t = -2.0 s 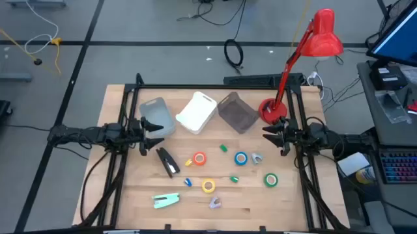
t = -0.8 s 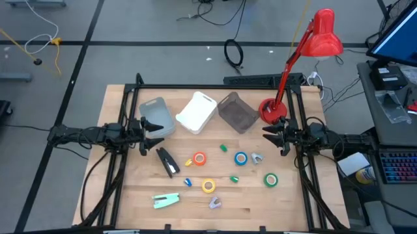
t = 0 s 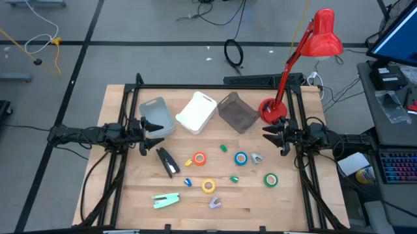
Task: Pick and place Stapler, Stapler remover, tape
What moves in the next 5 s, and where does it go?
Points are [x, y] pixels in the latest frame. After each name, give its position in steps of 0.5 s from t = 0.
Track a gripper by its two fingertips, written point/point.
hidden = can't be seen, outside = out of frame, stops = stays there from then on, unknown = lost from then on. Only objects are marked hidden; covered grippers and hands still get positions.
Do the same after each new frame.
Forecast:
robot's left gripper: [164, 128]/[164, 139] [164, 128]/[164, 139] [164, 128]/[164, 139] [162, 124]/[163, 132] [162, 133]/[171, 139] [169, 147]/[180, 149] [153, 155]/[167, 151] [153, 163]/[166, 158] [155, 158]/[168, 153] [157, 155]/[169, 149] [153, 153]/[166, 147]

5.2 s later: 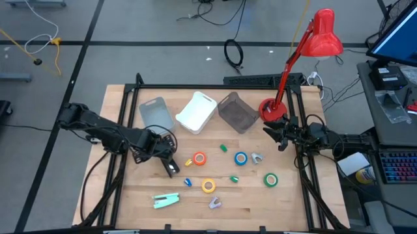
black stapler: [168, 162] [168, 162] [168, 162] [168, 162] [167, 163] [166, 163] [168, 161] [183, 151] [200, 140] [207, 134] [210, 132]
robot's left gripper: [150, 155]/[164, 148] [152, 155]/[166, 147] [153, 153]/[167, 146] [156, 156]/[169, 149] [156, 155]/[165, 150] [157, 155]/[164, 152] [160, 153]/[167, 150] [182, 138]/[187, 135] [202, 125]/[205, 122] [209, 119]/[212, 117] [211, 116]/[214, 115]
robot's right gripper: [264, 128]/[264, 123] [264, 128]/[264, 123] [264, 128]/[264, 123] [264, 128]/[264, 124] [264, 128]/[264, 124] [264, 128]/[264, 124] [264, 128]/[264, 123] [264, 129]/[263, 125] [255, 133]/[253, 129] [237, 136]/[235, 130] [226, 139]/[223, 134]

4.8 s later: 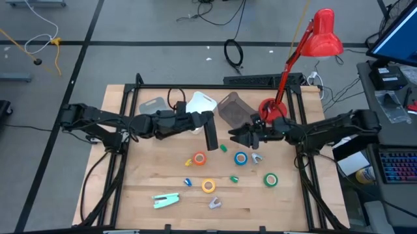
black stapler: [210, 131] [210, 133] [210, 135] [209, 134] [207, 130] [206, 127] [205, 123] stops
robot's left gripper: [211, 115]/[214, 114] [212, 117]/[215, 116] [212, 119]/[215, 119] [212, 117]/[214, 117] [206, 113]/[210, 113] [204, 110]/[208, 109] [204, 107]/[208, 107] [203, 107]/[207, 106] [202, 107]/[207, 107] [202, 107]/[208, 106] [201, 104]/[208, 104]
robot's right gripper: [229, 138]/[228, 133] [220, 139]/[218, 134] [211, 140]/[209, 135] [210, 136]/[208, 131] [206, 132]/[209, 126] [203, 129]/[209, 121] stops

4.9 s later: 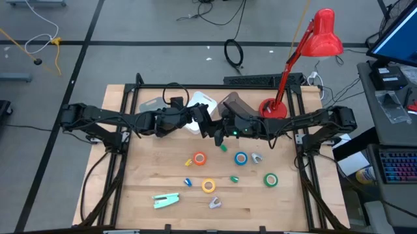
black stapler: [204, 121] [203, 120] [203, 120] [221, 107] [233, 97] [236, 103] [238, 107] [239, 110] [239, 111] stops
robot's left gripper: [201, 105]/[208, 104] [197, 98]/[206, 99] [195, 91]/[203, 91] [192, 92]/[199, 92] [193, 109]/[201, 111] [189, 112]/[197, 114] [186, 115]/[195, 117] stops
robot's right gripper: [205, 127]/[208, 124] [206, 127]/[209, 124] [206, 127]/[209, 124] [224, 111]/[228, 108] [236, 103]/[240, 100] [238, 111]/[241, 107] [241, 112]/[244, 109] stops

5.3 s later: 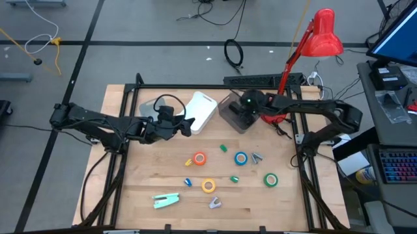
mint green stapler: [166, 200] [166, 200] [166, 200] [166, 200] [166, 200] [166, 200] [166, 200] [166, 198] [166, 196] [173, 189] [186, 161]
robot's left gripper: [186, 115]/[195, 118] [186, 129]/[195, 136] [183, 152]/[188, 163] [169, 177]/[173, 187] [159, 181]/[165, 192] [156, 187]/[160, 199] [156, 186]/[161, 198] [154, 188]/[159, 199] [159, 192]/[161, 196] [165, 194]/[165, 196] [187, 159]/[188, 160]
robot's right gripper: [240, 110]/[245, 104] [242, 113]/[244, 109] [250, 127]/[250, 127] [251, 129]/[251, 129] [252, 130]/[252, 130] [252, 131]/[251, 131] [252, 131]/[251, 131] [251, 131]/[251, 131] [251, 131]/[251, 131] [252, 131]/[252, 131] [252, 136]/[251, 135]

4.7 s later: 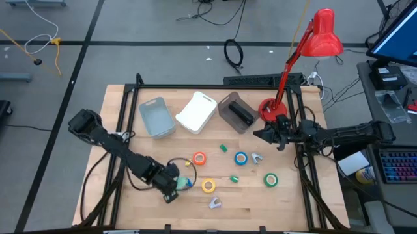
mint green stapler: [177, 185] [192, 144] [203, 118] [208, 115] [208, 114] [209, 113] [211, 112] [212, 111] [214, 110] stops
robot's left gripper: [172, 187]/[173, 188] [195, 140]/[196, 140] [199, 114]/[200, 114] [206, 114]/[208, 114] [207, 112]/[208, 113] [209, 113]/[210, 113] [212, 113]/[214, 114] stops
robot's right gripper: [254, 133]/[254, 133] [245, 138]/[244, 134] [229, 137]/[229, 127] [216, 128]/[219, 118] [215, 121]/[219, 112] [215, 122]/[219, 111] [215, 122]/[219, 112] [216, 118]/[218, 113] [216, 116]/[219, 112] stops

